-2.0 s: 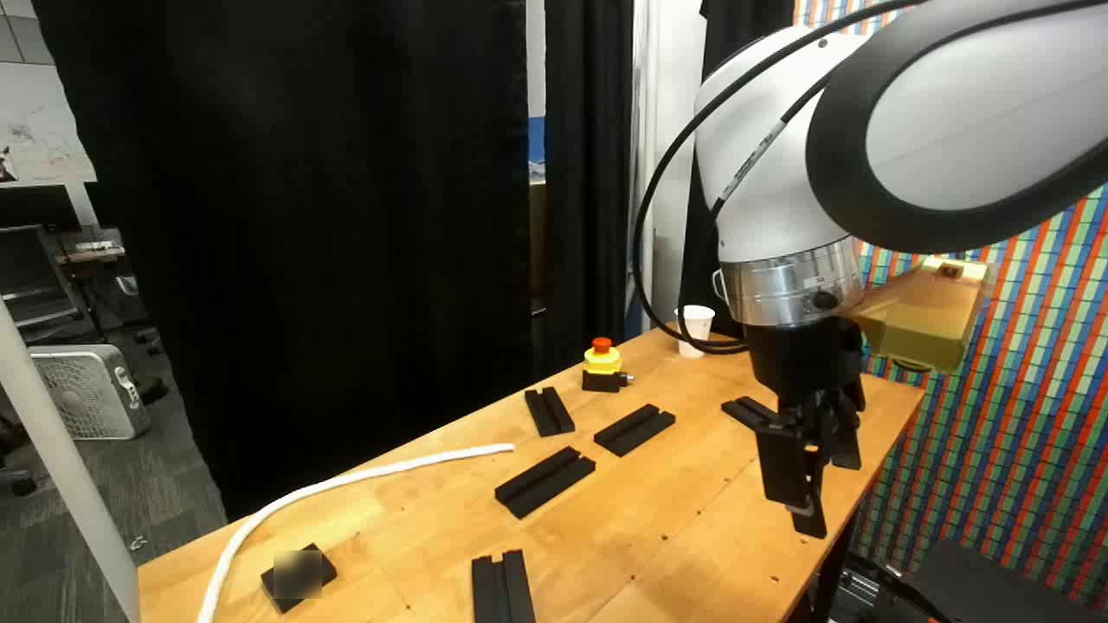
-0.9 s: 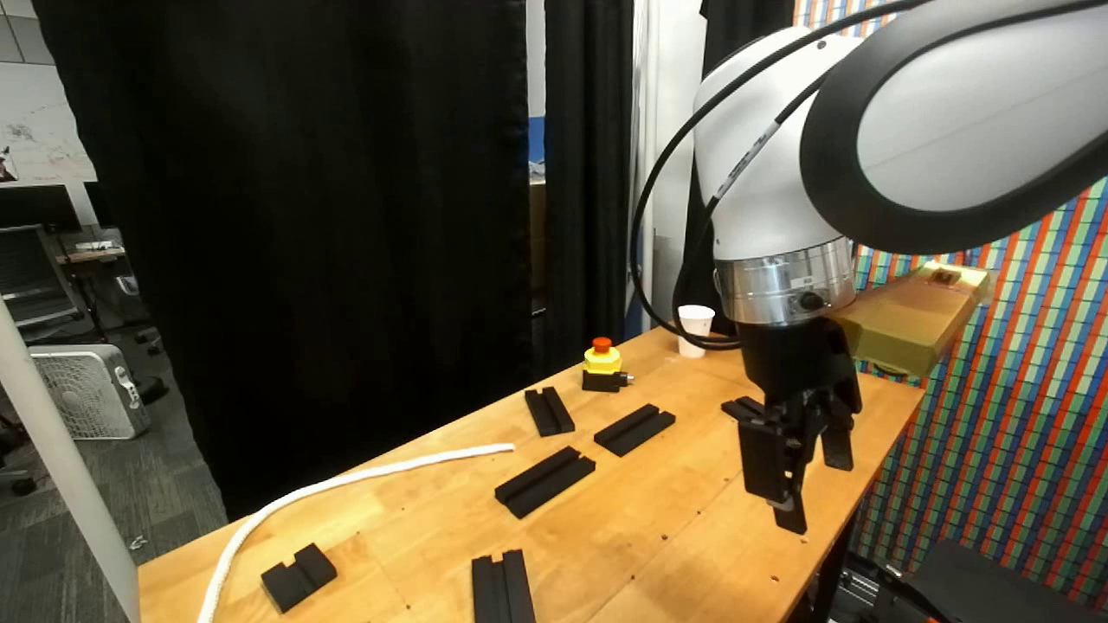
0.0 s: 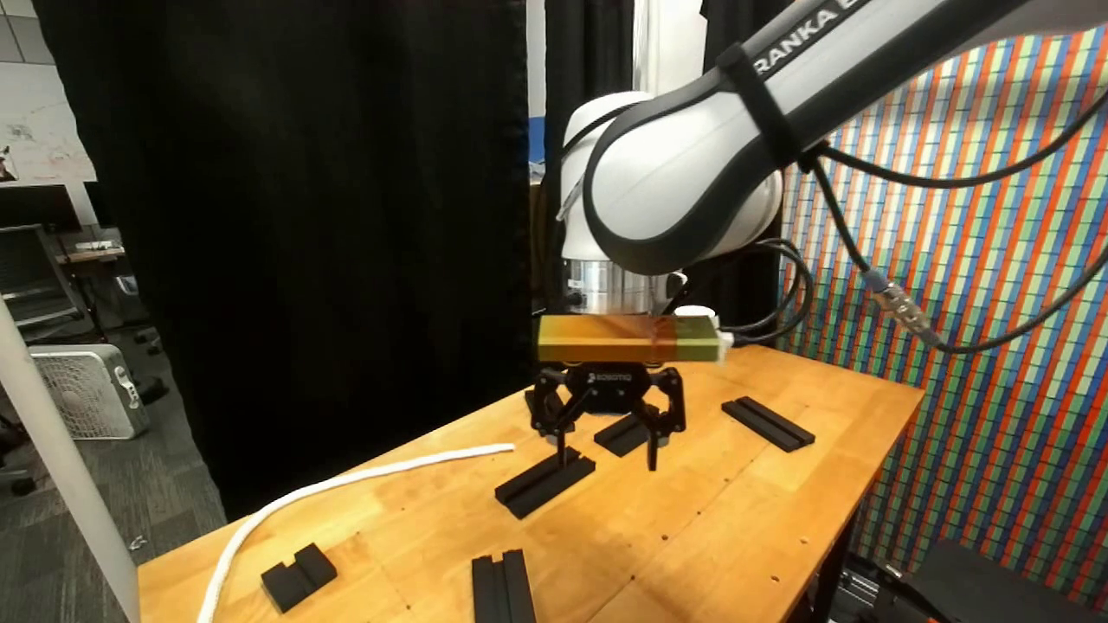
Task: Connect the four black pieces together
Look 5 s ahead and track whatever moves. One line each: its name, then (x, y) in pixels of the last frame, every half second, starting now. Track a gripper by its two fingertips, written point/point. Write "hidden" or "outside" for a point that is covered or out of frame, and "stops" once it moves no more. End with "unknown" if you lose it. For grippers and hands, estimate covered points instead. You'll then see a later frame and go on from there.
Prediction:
gripper: (651, 463)/(569, 463) (556, 477)/(491, 453) (515, 474)/(477, 440) (515, 498)/(492, 459) (533, 510)/(509, 473) (558, 481)/(528, 451) (549, 489)/(510, 463) (534, 513)/(494, 486) stops

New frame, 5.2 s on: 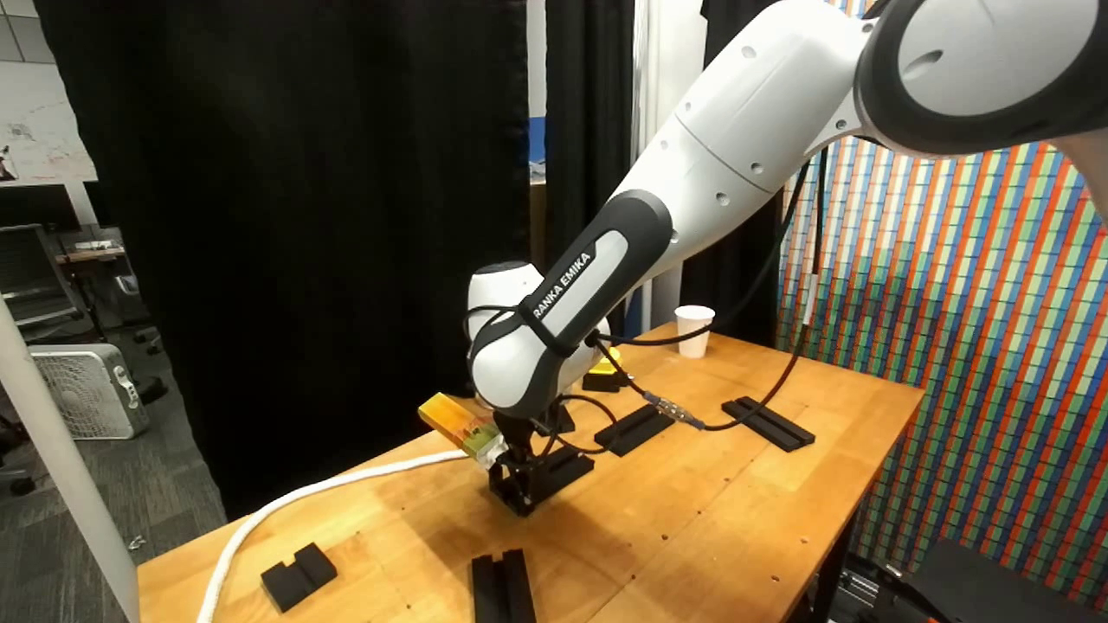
black grooved track piece: (544, 479) (526, 487) (490, 497) (451, 513) (418, 554) (412, 569) (412, 575) hidden hidden hidden hidden
black grooved track piece: (502, 599) (502, 599) (502, 599) (502, 599) (502, 599) (502, 599) (503, 600) (514, 610) (542, 609) (560, 606) (561, 606)
gripper: (527, 510)/(499, 489) (508, 521)/(481, 497) (468, 532)/(441, 507) (422, 552)/(399, 523) (376, 605)/(357, 569) (363, 619)/(349, 578) outside/(339, 590) outside outside outside outside

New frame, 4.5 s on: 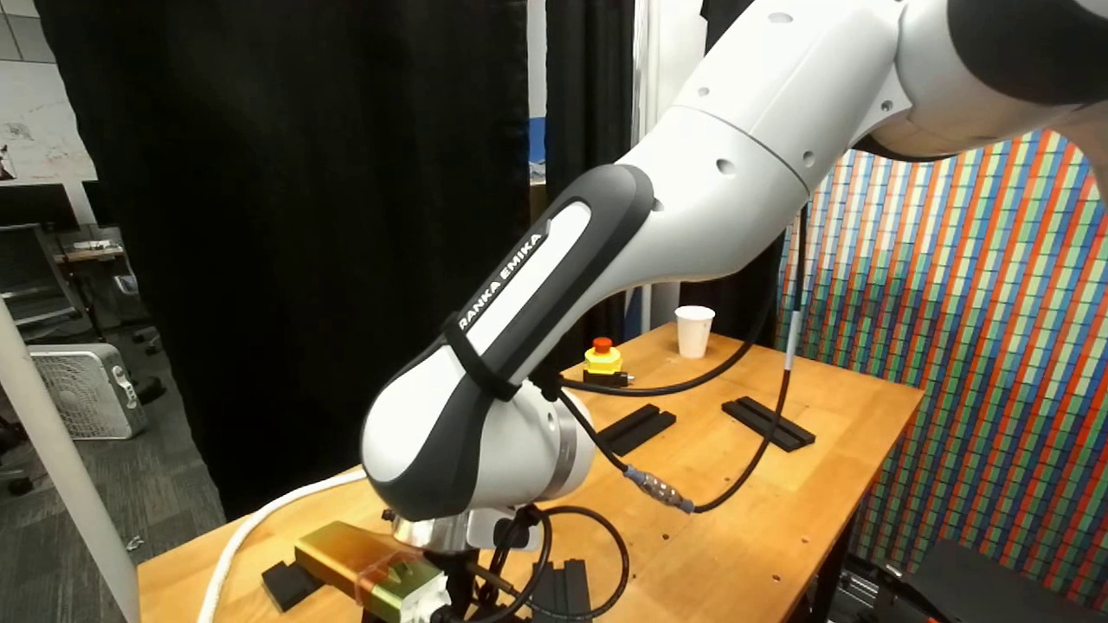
gripper: outside outside outside outside outside/(401, 605) outside outside (602, 618)/(517, 621) outside outside outside

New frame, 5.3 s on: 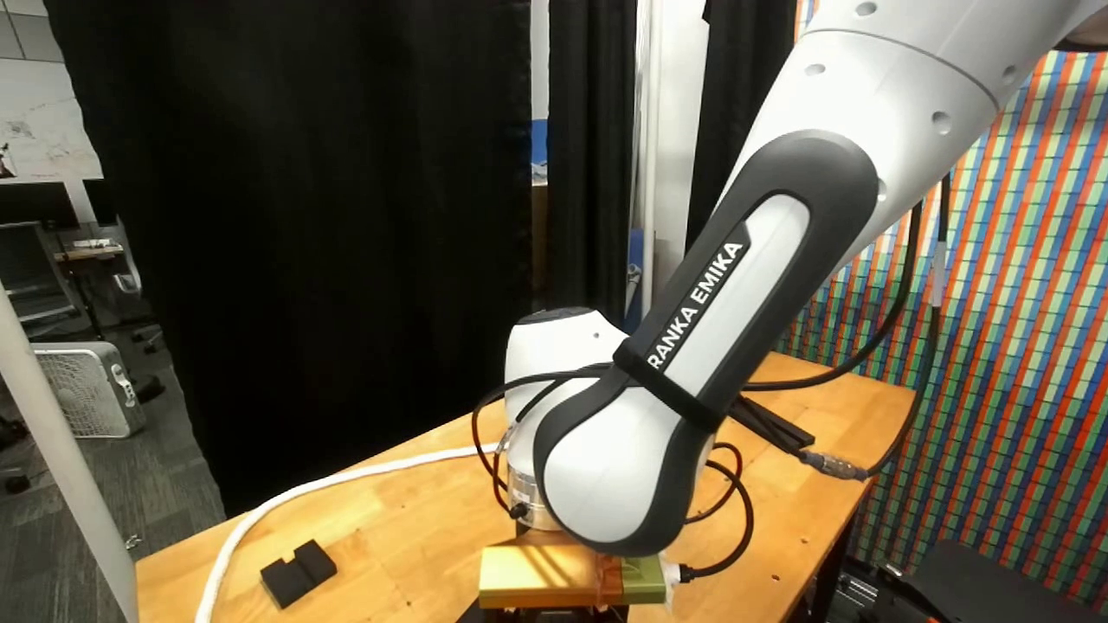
black grooved track piece: hidden (561, 605) (561, 599) (554, 566) (535, 570) (511, 584) (506, 581) (509, 571) (512, 560) (513, 558) (505, 566)
gripper: outside outside outside/(532, 620) (587, 582)/(532, 573) (564, 577)/(512, 559) (533, 608)/(486, 582) (528, 603)/(483, 575) (533, 587)/(490, 561) (535, 576)/(491, 552) (537, 576)/(493, 554) (529, 580)/(485, 559)

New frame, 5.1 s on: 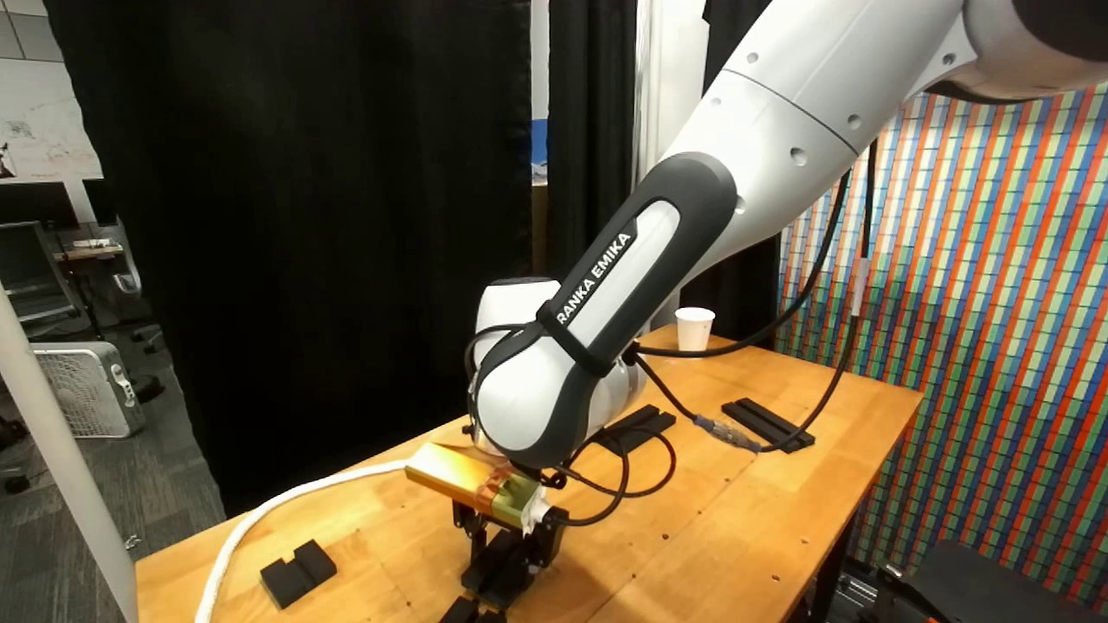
black grooved track piece: (502, 568) (494, 582) (493, 584) (492, 586) (489, 590) stops
gripper: (525, 582)/(481, 561) (518, 596)/(472, 575) (520, 598)/(474, 578) (520, 601)/(474, 581) (517, 609)/(470, 589) (515, 615)/(467, 595) (515, 616)/(467, 596) (518, 621)/(469, 602) outside/(469, 604) outside/(463, 610) outside

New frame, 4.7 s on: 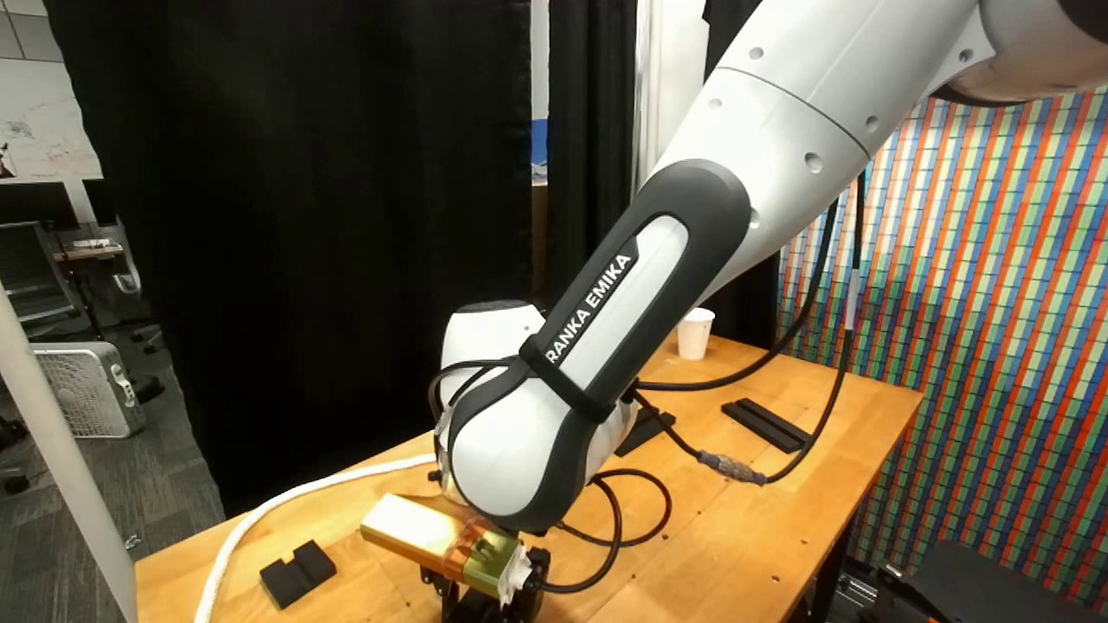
gripper: outside/(454, 619) outside outside/(435, 621) (545, 573)/(467, 548) (636, 446)/(564, 424) (673, 407)/(613, 386) (682, 416)/(626, 398) (658, 412)/(606, 397) (644, 420)/(597, 402) (644, 435)/(601, 416) (648, 447)/(605, 429)

